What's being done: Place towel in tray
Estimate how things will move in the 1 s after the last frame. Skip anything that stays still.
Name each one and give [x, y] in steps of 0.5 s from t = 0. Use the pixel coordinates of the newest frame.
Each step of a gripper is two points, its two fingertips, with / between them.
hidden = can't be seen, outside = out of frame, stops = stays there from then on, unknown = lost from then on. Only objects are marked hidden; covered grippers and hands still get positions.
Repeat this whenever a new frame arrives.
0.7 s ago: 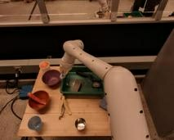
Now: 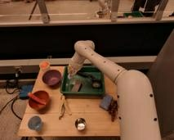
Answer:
robot gripper: [69, 77]/[71, 77] [69, 77]/[71, 78] [68, 79]/[73, 81]

